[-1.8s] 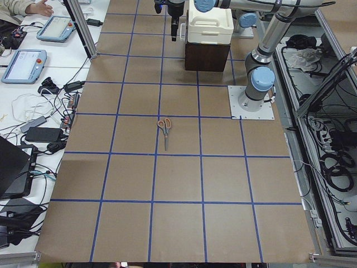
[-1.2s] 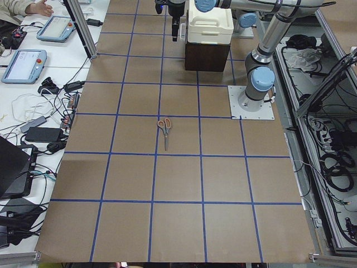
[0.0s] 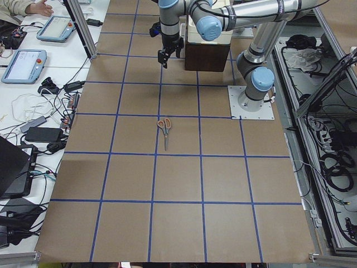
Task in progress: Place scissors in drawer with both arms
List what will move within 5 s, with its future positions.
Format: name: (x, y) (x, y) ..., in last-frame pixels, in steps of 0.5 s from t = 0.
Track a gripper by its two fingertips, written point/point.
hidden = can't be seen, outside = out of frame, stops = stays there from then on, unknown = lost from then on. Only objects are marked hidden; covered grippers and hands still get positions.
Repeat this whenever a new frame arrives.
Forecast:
wooden drawer with white handle: (199, 36) (199, 36) (199, 36) (199, 36) (199, 36) (199, 36) (197, 36) (191, 35) (186, 35) (181, 35) (177, 35)
robot's left gripper: (166, 73)/(179, 64) (165, 105)/(181, 99) (159, 122)/(176, 119) (153, 129)/(169, 129) (157, 128)/(173, 128) (159, 130)/(174, 130) (160, 133)/(175, 133) (161, 132)/(173, 133) (162, 133)/(169, 134) (163, 133)/(168, 133) (162, 131)/(167, 132)
robot's right gripper: (175, 21)/(166, 17) (178, 26)/(167, 25) (182, 32)/(170, 35) (181, 31)/(169, 35) (183, 30)/(172, 36) (184, 31)/(174, 37) (184, 33)/(175, 38) (179, 35)/(171, 38) (171, 34)/(163, 38) (166, 34)/(158, 37) (162, 34)/(155, 36)

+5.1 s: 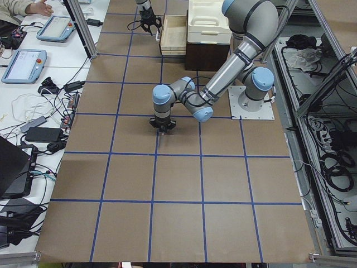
orange-handled scissors: (162, 130) (159, 109) (155, 88) (152, 67) (156, 52) (163, 38) (168, 34) (172, 33) (176, 33) stops
robot's left gripper: (161, 131)/(166, 131) (155, 118)/(161, 118) (151, 92)/(157, 93) (150, 71)/(156, 71) (153, 57)/(158, 57) (161, 40)/(165, 39) (168, 35)/(172, 34) (172, 34)/(176, 34) (174, 35)/(179, 34) (175, 36)/(180, 35) (173, 34)/(182, 33)
robot's right gripper: (161, 34)/(154, 36) (158, 35)/(152, 37) (157, 35)/(151, 37) (156, 28)/(148, 30) (158, 14)/(148, 14) (170, 3)/outside (177, 1)/outside outside outside stops

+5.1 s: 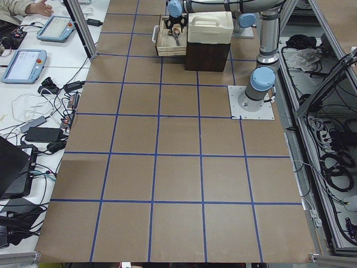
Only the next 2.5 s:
robot's left gripper: (173, 34)/(182, 33) (167, 37)/(177, 36) (161, 43)/(172, 41) (161, 46)/(172, 42) (165, 41)/(171, 31) (168, 41)/(169, 29)

